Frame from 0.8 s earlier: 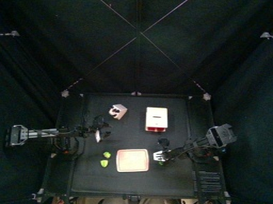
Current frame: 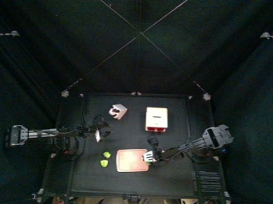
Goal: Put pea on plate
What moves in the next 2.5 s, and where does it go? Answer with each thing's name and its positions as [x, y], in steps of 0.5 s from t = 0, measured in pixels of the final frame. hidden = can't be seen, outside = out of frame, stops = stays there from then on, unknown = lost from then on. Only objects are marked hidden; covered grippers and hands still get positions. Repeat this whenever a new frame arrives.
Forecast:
green pea pod: [148, 159] [138, 159] [135, 159] stops
robot's right gripper: [148, 157] [137, 158] [135, 158] stops

